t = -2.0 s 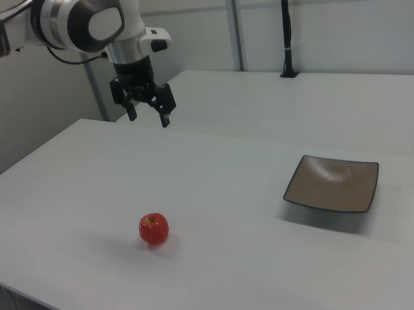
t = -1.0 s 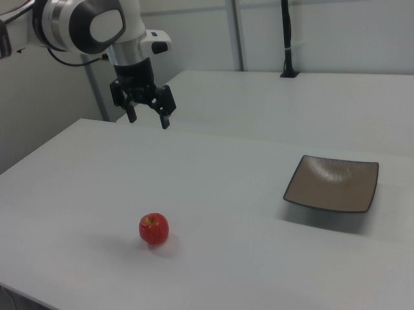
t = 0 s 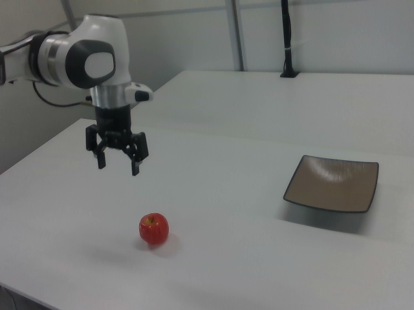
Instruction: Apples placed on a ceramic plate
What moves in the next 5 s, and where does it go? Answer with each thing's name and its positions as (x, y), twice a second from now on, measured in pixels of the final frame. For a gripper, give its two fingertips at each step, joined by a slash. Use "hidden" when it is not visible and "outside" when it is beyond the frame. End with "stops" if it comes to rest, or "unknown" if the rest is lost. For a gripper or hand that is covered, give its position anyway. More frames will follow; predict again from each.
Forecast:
red apple: (154, 229) (154, 229) (154, 229) (154, 229) (154, 229) (154, 229) (155, 222) (157, 193) (158, 155) (174, 136) (199, 135)
gripper: (135, 174)/(105, 169) (137, 199)/(108, 195) (154, 212)/(126, 210) (160, 219)/(133, 218) (167, 228)/(139, 228) (167, 234)/(141, 234) (165, 236)/(144, 235) (167, 212)/(147, 212) (166, 160)/(146, 157) (174, 143)/(153, 139) (207, 144)/(185, 141)

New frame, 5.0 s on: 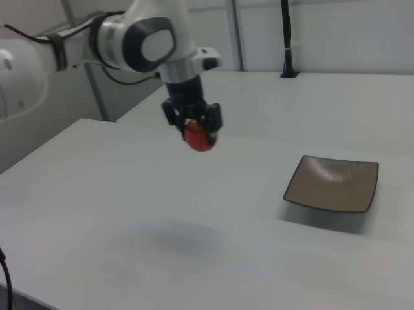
red apple: (201, 135) (265, 142) (297, 158) (327, 174) (329, 176) (330, 179) (332, 180) stops
gripper: (212, 144)/(189, 141) (283, 152)/(259, 149) (330, 170)/(306, 166) (340, 183)/(317, 179) (339, 189)/(315, 184) (342, 189)/(311, 185) (320, 159)/(289, 156) (267, 126)/(237, 121) (183, 110)/(155, 99) (131, 115)/(104, 105) (141, 123)/(113, 116)

